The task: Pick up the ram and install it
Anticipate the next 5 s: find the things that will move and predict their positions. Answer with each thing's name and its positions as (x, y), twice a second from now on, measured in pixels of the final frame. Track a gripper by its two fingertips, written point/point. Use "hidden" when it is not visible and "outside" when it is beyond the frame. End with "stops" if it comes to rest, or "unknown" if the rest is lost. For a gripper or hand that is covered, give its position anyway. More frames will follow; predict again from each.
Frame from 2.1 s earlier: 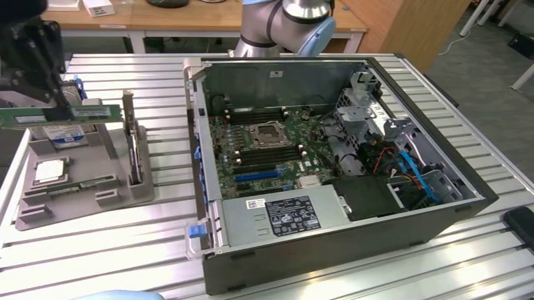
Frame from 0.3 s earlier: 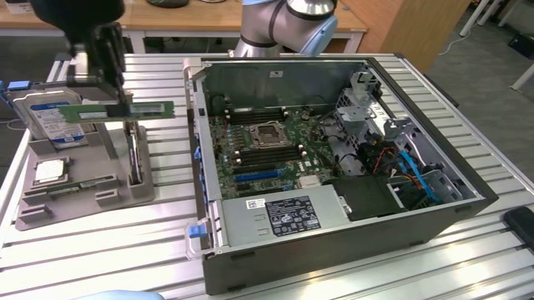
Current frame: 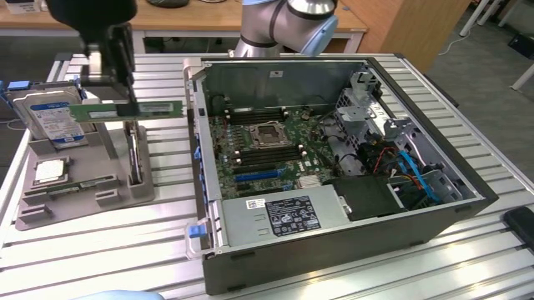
green RAM stick: (126, 111) (142, 110) (159, 109) (175, 108) (193, 107) (211, 106) (229, 105) (242, 104) (255, 104) (269, 103) (275, 102)
gripper: (129, 112)/(129, 113) (145, 111)/(145, 112) (161, 110)/(161, 111) (178, 108)/(178, 110) (195, 107)/(195, 109) (211, 106)/(211, 108) (227, 105)/(227, 107) (243, 104)/(243, 105) (258, 103)/(258, 104) (272, 102)/(273, 103) (286, 101)/(286, 102)

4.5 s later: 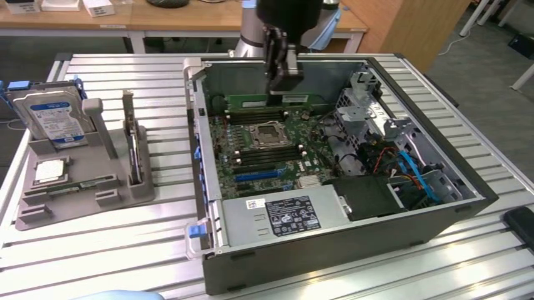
green RAM stick: (269, 103) (275, 102) (281, 100) (287, 98) (288, 94) (289, 89) (290, 84) stops
gripper: (272, 102)/(273, 103) (286, 101)/(286, 102) (289, 101)/(289, 102) (289, 98)/(289, 99) (290, 93)/(290, 94) (291, 88)/(291, 89) (292, 84)/(292, 85) stops

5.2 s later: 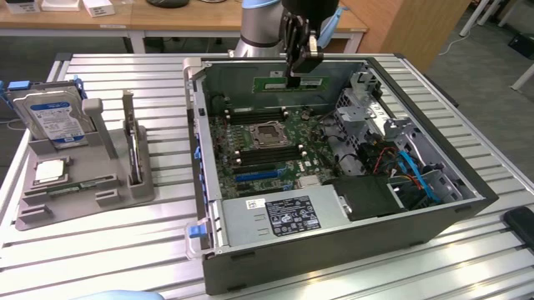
green RAM stick: (289, 85) (287, 89) (285, 93) (284, 98) (282, 102) (280, 106) (279, 110) (278, 113) (277, 116) (275, 120) (275, 124)
gripper: (291, 84)/(291, 85) (290, 88)/(290, 90) (288, 93)/(289, 94) (287, 97)/(287, 98) (285, 101)/(285, 102) (283, 105)/(284, 106) (282, 109)/(282, 110) (280, 113)/(281, 114) (279, 116)/(280, 118) (278, 120)/(278, 121) (277, 124)/(277, 125)

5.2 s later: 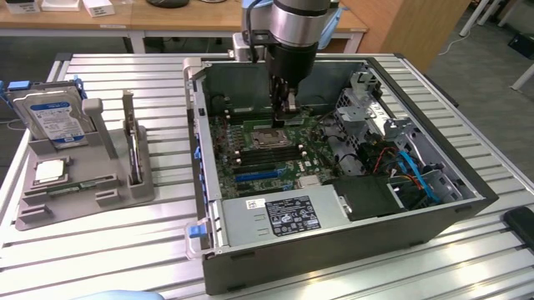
green RAM stick: (275, 125) (274, 127) (274, 129) (273, 130) (273, 132) (273, 133) (272, 135) (272, 137) stops
gripper: (276, 125)/(277, 126) (276, 128)/(276, 129) (275, 128)/(276, 129) (275, 130)/(276, 131) (275, 132)/(275, 133) (275, 134)/(275, 135) (274, 135)/(275, 136) (274, 137)/(274, 138) stops

